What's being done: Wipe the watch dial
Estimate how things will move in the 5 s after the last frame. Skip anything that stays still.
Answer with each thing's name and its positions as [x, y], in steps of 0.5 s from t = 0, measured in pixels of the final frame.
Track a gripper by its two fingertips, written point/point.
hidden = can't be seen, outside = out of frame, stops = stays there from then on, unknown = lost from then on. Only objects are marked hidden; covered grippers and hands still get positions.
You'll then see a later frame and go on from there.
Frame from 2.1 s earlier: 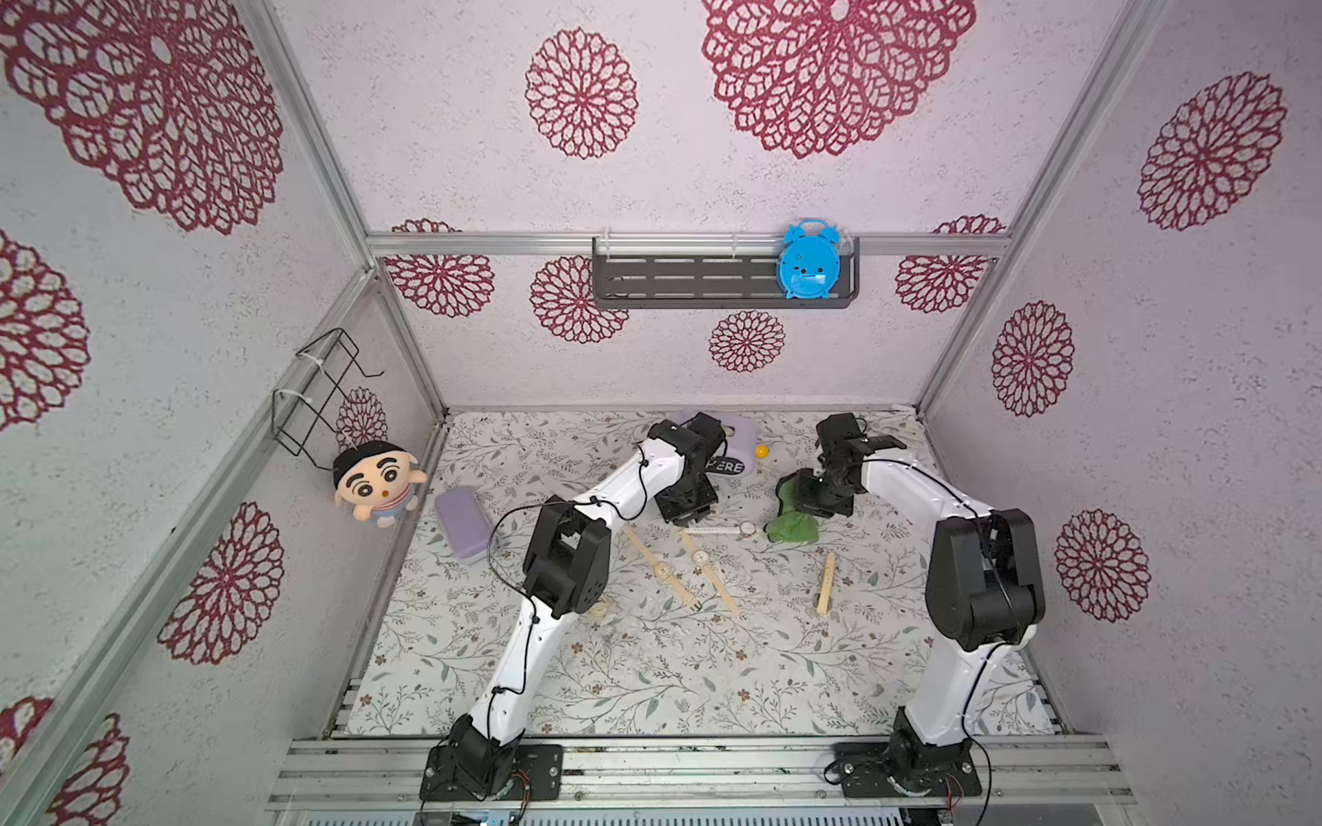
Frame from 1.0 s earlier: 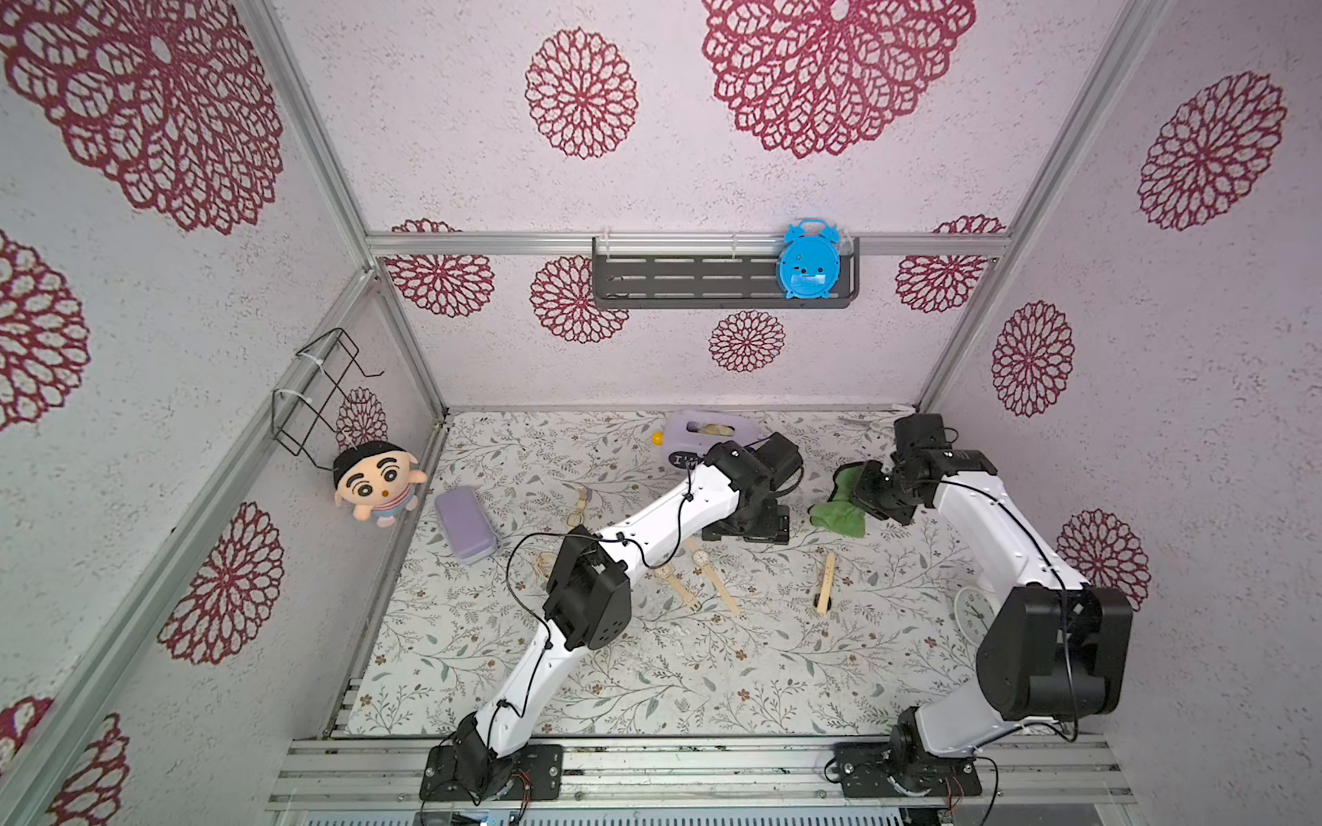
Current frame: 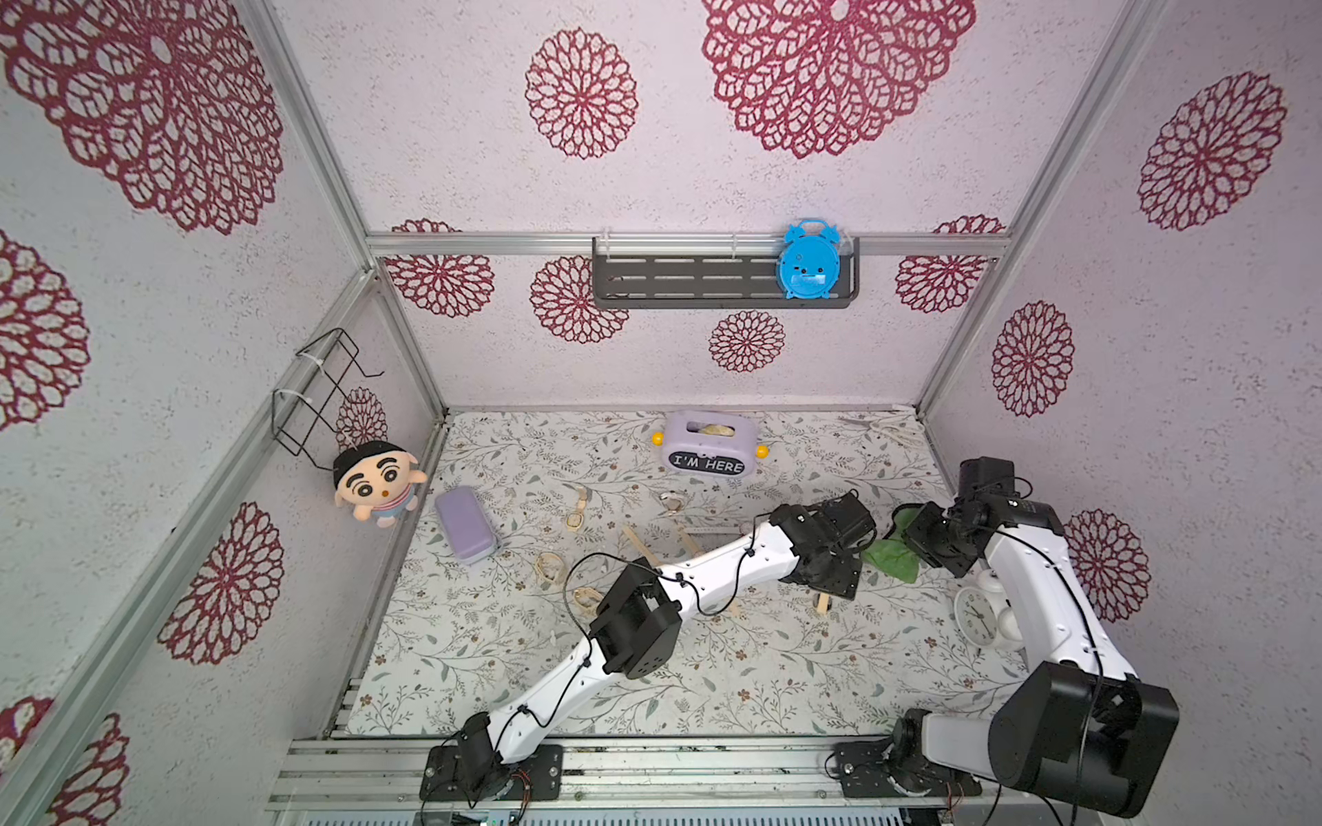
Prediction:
green cloth: [894, 549] [901, 557] [903, 566] [897, 570] [884, 572] [862, 569] [868, 556] [890, 555] [896, 572] [891, 580] [888, 584]
beige-strap wristwatch: [826, 582] [824, 581] [816, 575] [804, 561] [804, 539] [807, 524] [806, 531] [806, 533] hidden [806, 535] hidden
robot's left gripper: [803, 574]/[848, 585] [805, 581]/[835, 589] [808, 582]/[817, 585] [809, 563]/[811, 563] [796, 538]/[797, 537] [803, 521]/[806, 515] [783, 527]/[794, 504] [768, 512]/[816, 503] [755, 543]/[803, 555] [778, 524]/[821, 533] [784, 539]/[820, 548]
robot's right gripper: [910, 544]/[914, 548] [924, 549]/[928, 553] [924, 565]/[928, 569] [917, 566]/[921, 570] [903, 567]/[907, 571] [873, 569]/[877, 572] [875, 555]/[880, 558] [911, 547]/[915, 550] [911, 573]/[915, 577] [910, 575]/[914, 579] [904, 587]/[908, 591]

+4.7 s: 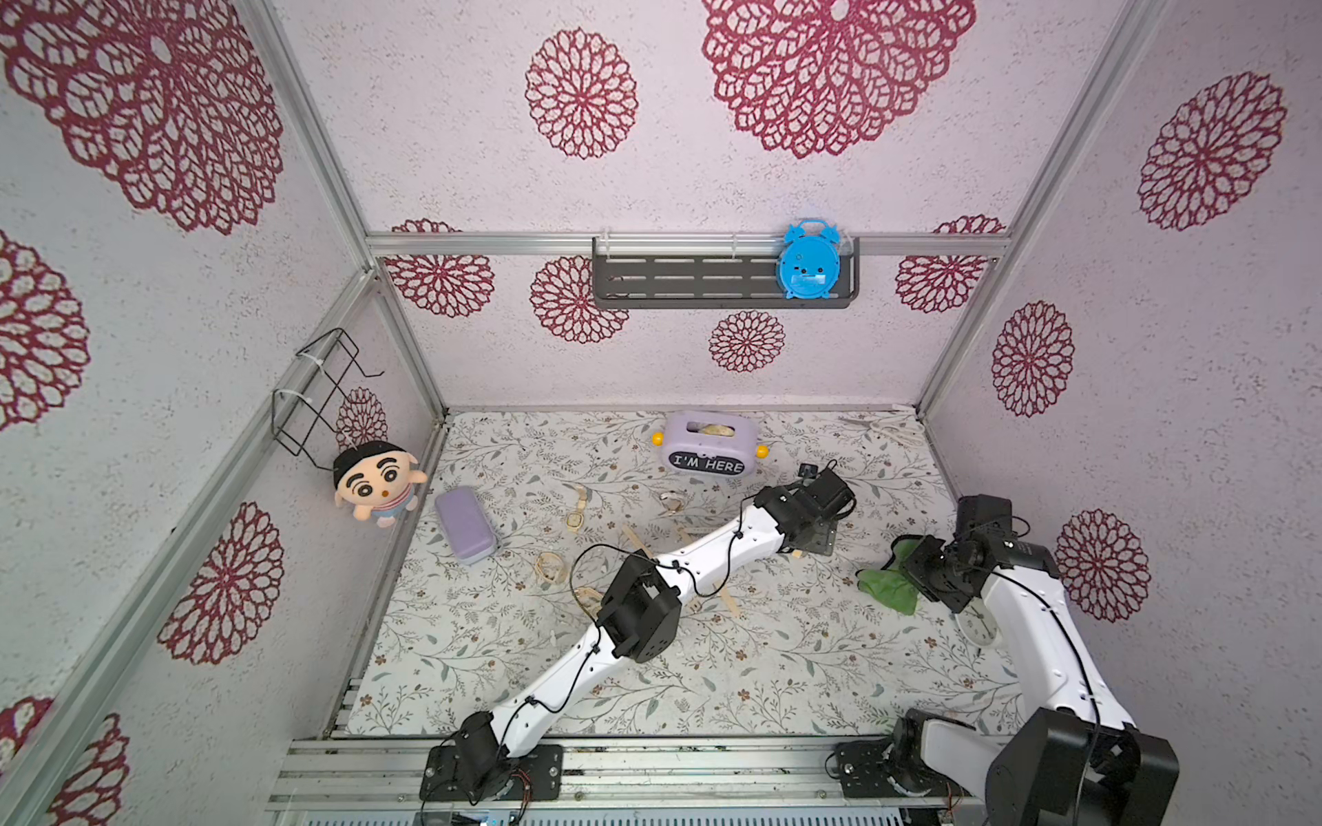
green cloth: [890, 580] [887, 587] [884, 593] [880, 593] [870, 592] [855, 593] [852, 586] [852, 577] [844, 572] stops
beige-strap wristwatch: [806, 535] hidden hidden hidden [786, 564] [784, 572] [800, 589] [784, 580] [756, 574] [740, 577] [740, 579]
robot's left gripper: [782, 527]/[824, 536] [787, 542]/[820, 550] [795, 543]/[813, 548] [797, 547]/[799, 547] [803, 530]/[805, 530] [802, 548]/[804, 548] [827, 557]/[829, 556] [799, 569]/[800, 567] [757, 544]/[758, 543] [717, 543]/[751, 524] [714, 565]/[750, 555]
robot's right gripper: [908, 575]/[913, 580] [902, 590]/[906, 594] [903, 591]/[907, 595] [899, 591]/[903, 595] [882, 590]/[886, 594] [868, 586]/[872, 589] [865, 584]/[870, 587] [865, 573]/[869, 576] [860, 571]/[864, 573] [845, 565]/[850, 567] [846, 566]/[850, 568]

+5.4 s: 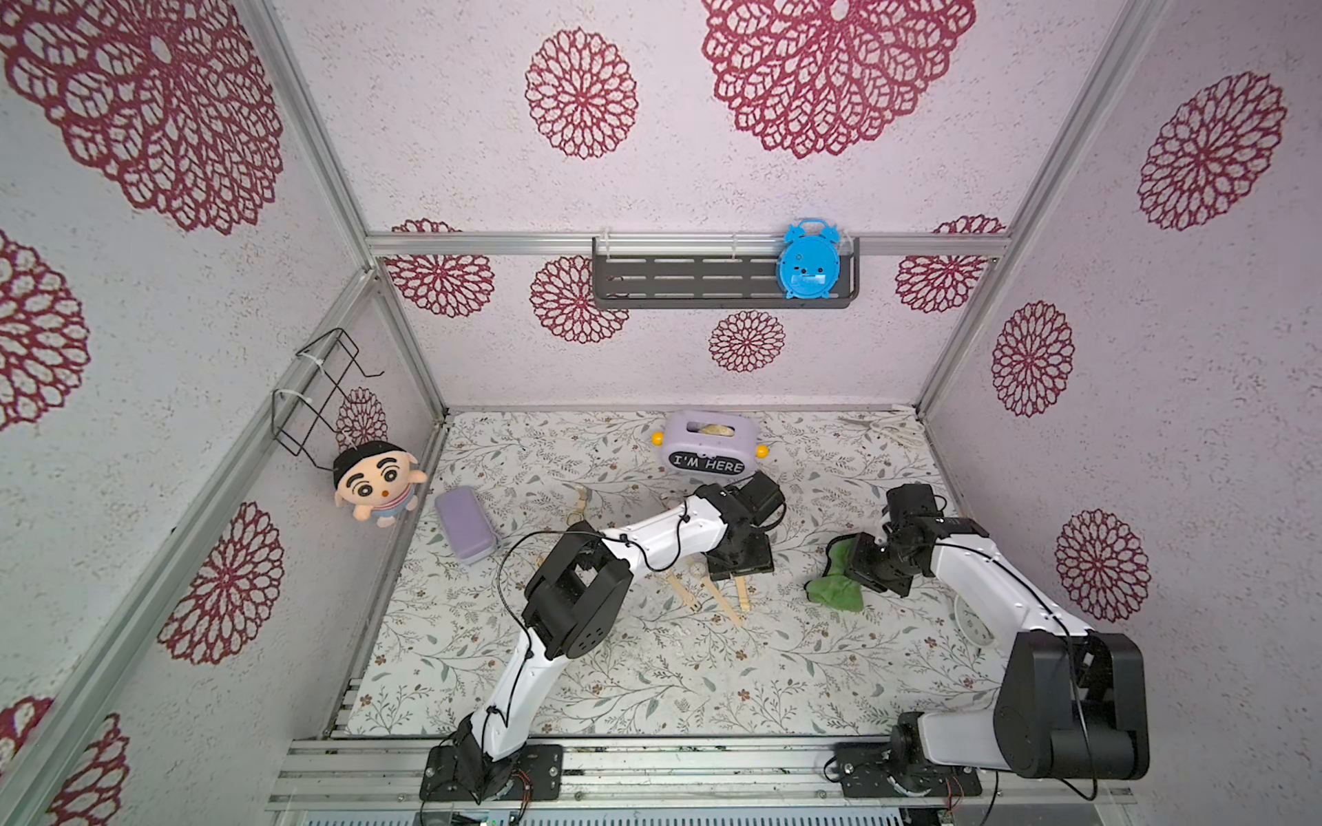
green cloth: [837, 578] [845, 578] [858, 581] [858, 587] [854, 585] [848, 585] [839, 579] [838, 574] [826, 567] [799, 561] [773, 565]
beige-strap wristwatch: [740, 580] [740, 580] [768, 583] [772, 578] [764, 568] stops
robot's left gripper: [730, 574]/[763, 568] [737, 580]/[770, 575] [767, 582]/[798, 576] [765, 579]/[771, 578] [749, 530]/[750, 530] [739, 551]/[740, 551] [741, 546]/[742, 546] [755, 524]/[756, 523] [744, 542]/[745, 542] stops
robot's right gripper: [847, 575]/[852, 577] [856, 574]/[860, 577] [874, 572]/[879, 575] [870, 582]/[875, 585] [868, 581]/[872, 584] [860, 582]/[864, 585] [851, 576]/[856, 579] [850, 566]/[855, 569] [843, 566]/[847, 569] [792, 549]/[796, 551] [757, 566]/[761, 568]

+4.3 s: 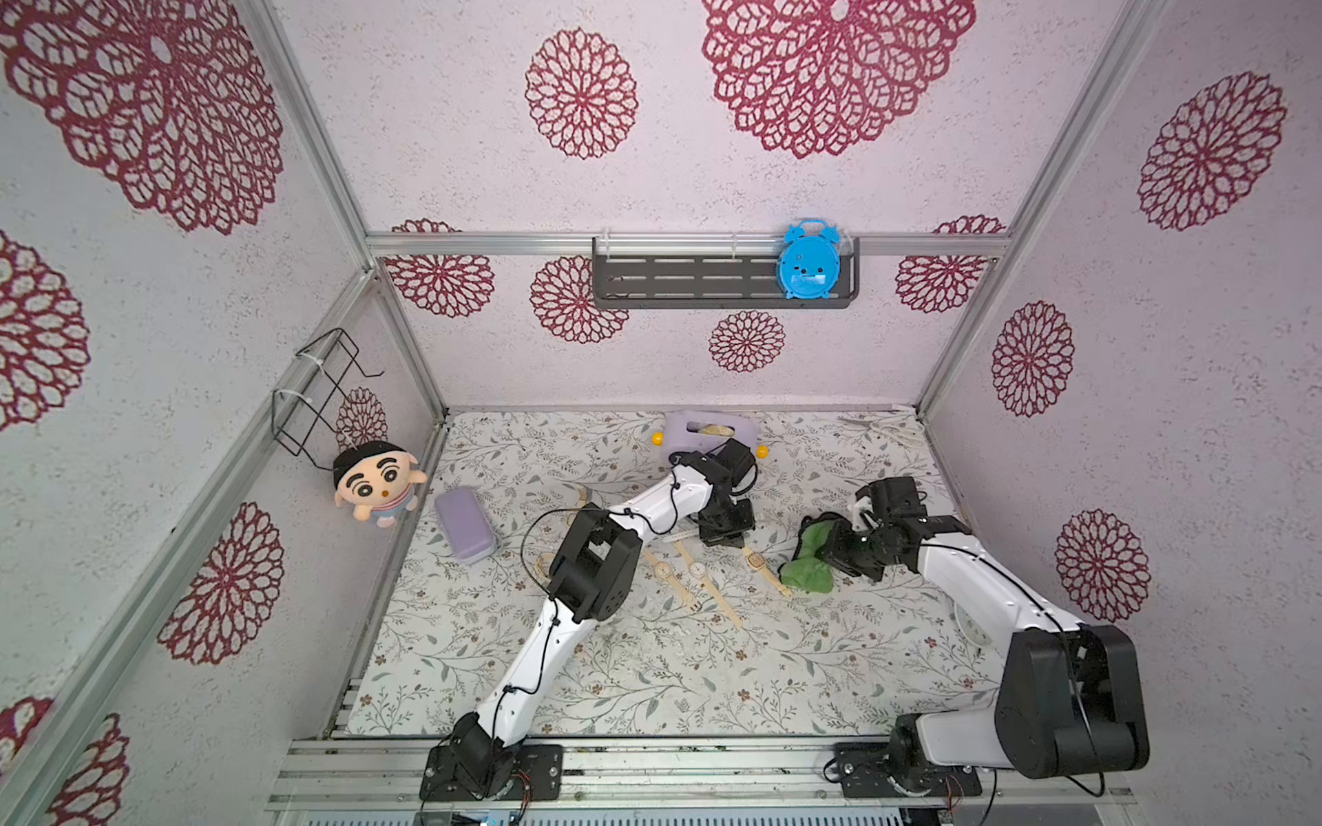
green cloth: [810, 560] [783, 563] [757, 567] [760, 568] [801, 566] [780, 547] [766, 564] [779, 557] [782, 543] [765, 557] [777, 553]
robot's right gripper: [818, 556]/[822, 558] [764, 555]/[767, 556] [758, 567]/[762, 568] [770, 570]/[774, 571] [815, 562]/[820, 564] [779, 540]/[783, 541] [773, 562]/[777, 563] [798, 557]/[803, 558] [782, 536]/[787, 538] [768, 556]/[772, 557] [788, 547]/[793, 548]

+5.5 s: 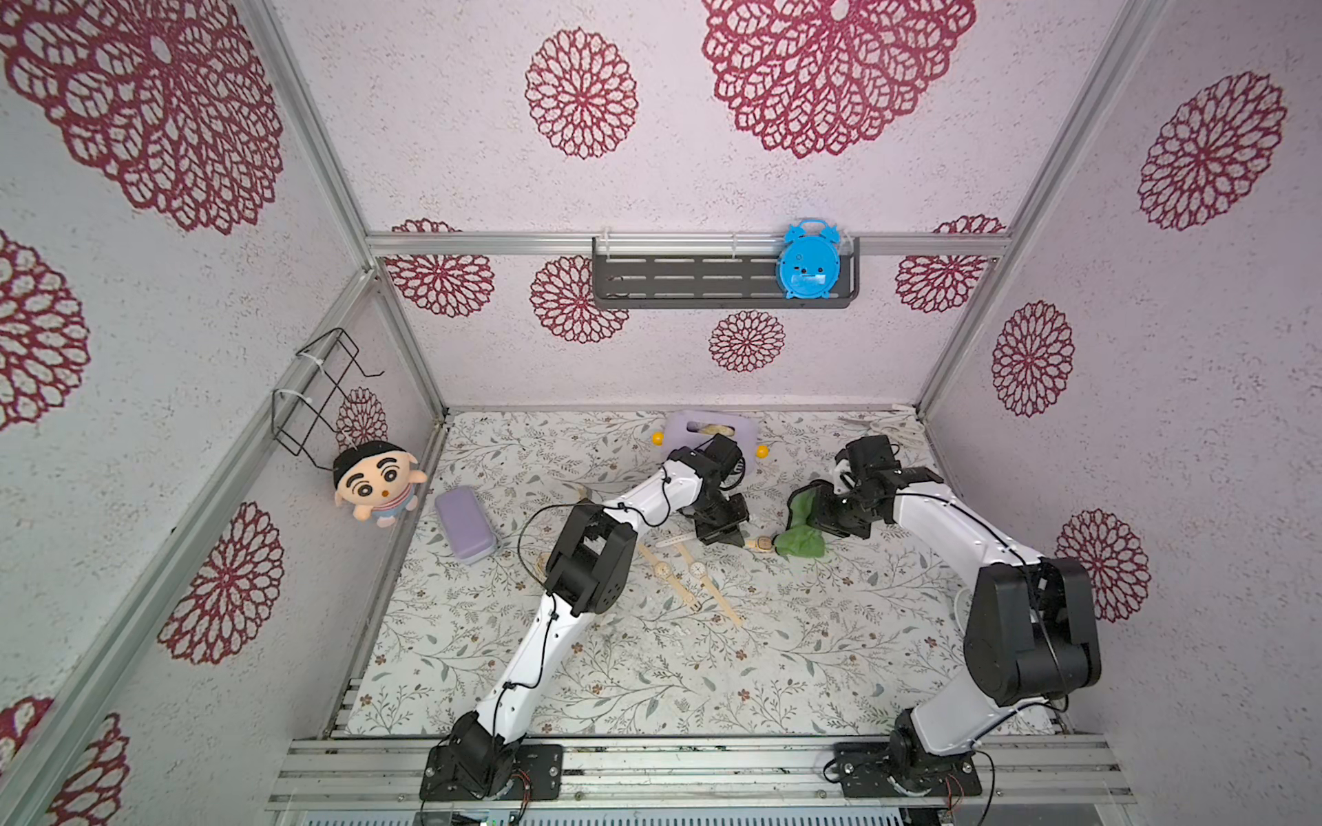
green cloth: [801, 527] [764, 545] [776, 543] [791, 537] [787, 527] [765, 539] [779, 538] [798, 533] [768, 527] [767, 530] [781, 526]
robot's right gripper: [809, 523]/[813, 525] [768, 543]/[772, 544] [776, 538]/[781, 538] [806, 532]/[811, 533] [783, 522]/[787, 523] [764, 535]/[769, 535] [781, 531]/[786, 531] [806, 524]/[811, 525] [765, 523]/[769, 524] [767, 524]/[772, 524] [792, 519]/[797, 519]

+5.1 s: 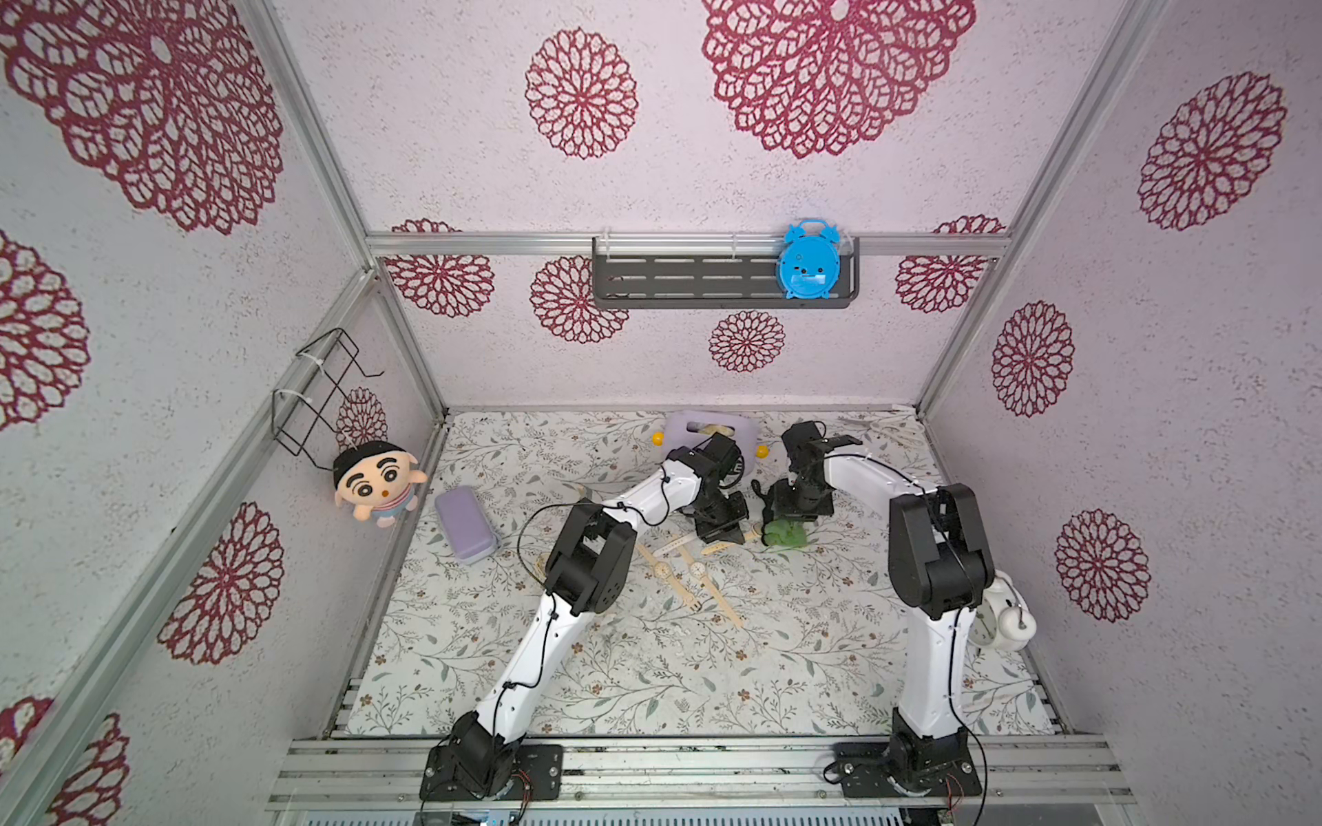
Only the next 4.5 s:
green cloth: [785, 525] [775, 504] [760, 537] [770, 533] [784, 528] [798, 515] [811, 502] [784, 512] [765, 518] [776, 518]
robot's right gripper: [792, 518]/[796, 518] [778, 499]/[782, 499] [762, 532]/[766, 533] [766, 530]/[770, 531] [793, 525]/[797, 526] [812, 548]/[817, 549] [831, 503]/[835, 504] [776, 510]/[780, 510] [764, 515]/[769, 515] [783, 514]/[787, 514]

